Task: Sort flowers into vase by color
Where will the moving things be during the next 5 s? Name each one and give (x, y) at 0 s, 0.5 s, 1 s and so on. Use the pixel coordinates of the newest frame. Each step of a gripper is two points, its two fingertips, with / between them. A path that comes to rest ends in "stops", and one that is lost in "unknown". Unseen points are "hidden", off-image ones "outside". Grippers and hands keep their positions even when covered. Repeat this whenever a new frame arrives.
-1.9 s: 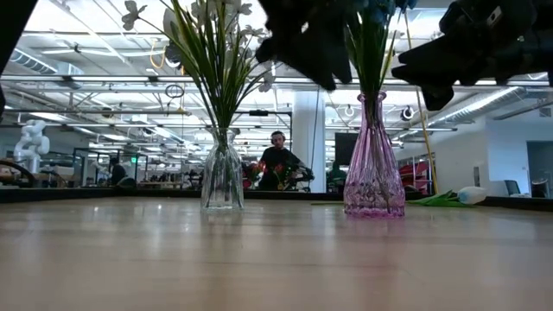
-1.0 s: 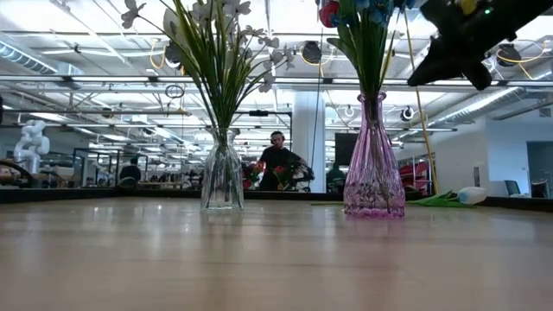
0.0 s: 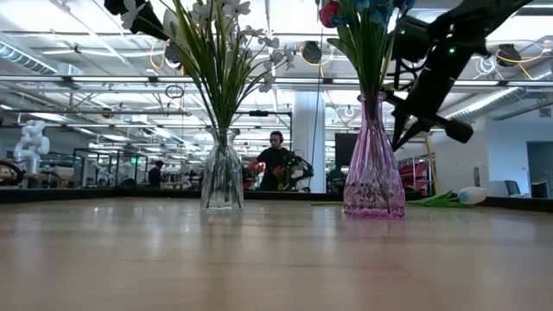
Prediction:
white tulip with green stem: (434, 199) (434, 199) (434, 199) (433, 199) (432, 198) (428, 170) (424, 124) (433, 44) hidden hidden hidden
robot's left gripper: (168, 39)/(164, 33) (167, 51)/(164, 45) (169, 50)/(166, 43) (169, 49)/(166, 43) (168, 50)/(165, 44) (169, 51)/(167, 44) (167, 51)/(169, 40) (183, 8)/outside outside outside outside
robot's right gripper: (394, 151)/(394, 151) (411, 166)/(411, 166) (410, 179)/(420, 182) (405, 191)/(418, 195) (411, 207)/(424, 210) (422, 214)/(424, 214) (407, 171)/(407, 171) (423, 45)/(423, 45) outside outside outside

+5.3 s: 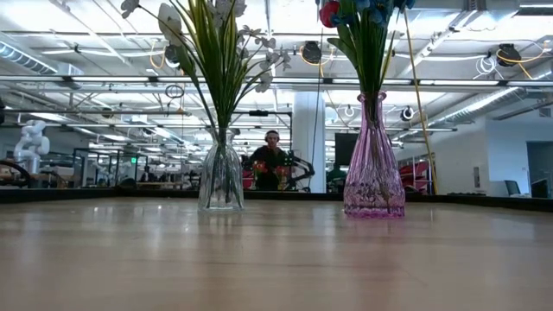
white tulip with green stem: hidden hidden (261, 6) (260, 5) (259, 4) hidden hidden hidden hidden (207, 7) (210, 16)
robot's right gripper: outside outside outside outside outside outside outside outside (387, 25)/(387, 27) (380, 21)/(381, 23) (379, 22)/(380, 23)

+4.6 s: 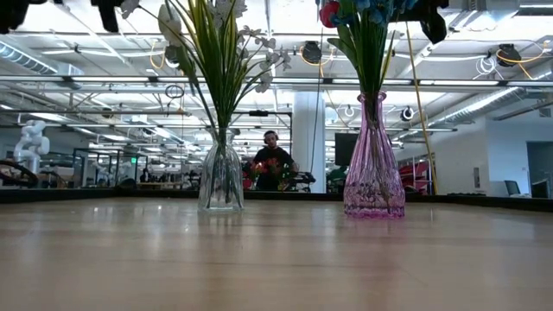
white tulip with green stem: (207, 9) (211, 17) (213, 26) (215, 41) (217, 57) (216, 54) (201, 49) (190, 48) (181, 48) (175, 48) (171, 48)
robot's left gripper: outside outside (205, 9)/(205, 8) (220, 49)/(220, 49) (227, 81)/(228, 81) (230, 74)/(233, 68) (220, 61)/(223, 54) (217, 53)/(220, 45) (194, 36)/(194, 27) (177, 35)/(175, 26) (169, 13)/(165, 1)
robot's right gripper: (380, 21)/(380, 22) (379, 22)/(380, 24) (374, 30)/(374, 32) (368, 31)/(368, 33) (368, 31)/(368, 33) (369, 33)/(369, 34) (375, 42)/(375, 43) (375, 42)/(375, 43) (375, 42)/(375, 43) (377, 45)/(377, 46) (384, 54)/(385, 55)

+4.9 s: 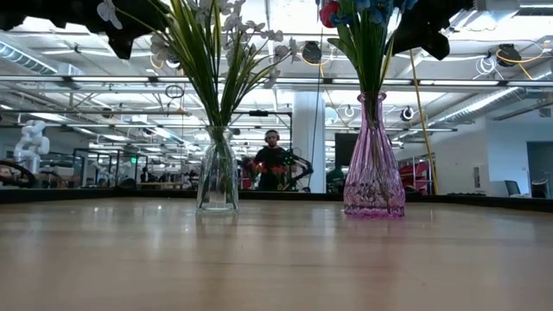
white tulip with green stem: (172, 48) (168, 48) (164, 48) stops
robot's left gripper: (173, 21)/(169, 10) (158, 33)/(154, 21) (149, 57)/(144, 48) (142, 68)/(134, 63) (146, 74)/(138, 66) (144, 70)/(132, 61) (144, 64)/(136, 55) (141, 72)/(134, 63) (138, 70)/(129, 60) stops
robot's right gripper: (384, 54)/(385, 55) (384, 54)/(385, 55) (384, 54)/(385, 55) (406, 72)/(407, 73) (406, 71)/(406, 72) (399, 67)/(400, 68) (409, 73)/(409, 74) (399, 76)/(399, 77) (402, 88)/(402, 89) (421, 80)/(420, 80) (443, 67)/(443, 67)

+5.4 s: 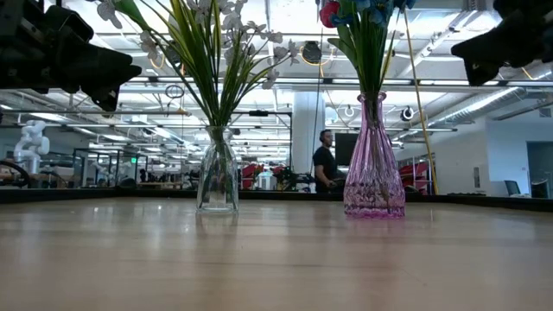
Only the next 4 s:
robot's right gripper: (453, 51)/(453, 51) (438, 71)/(438, 71) (437, 79)/(437, 79) stops

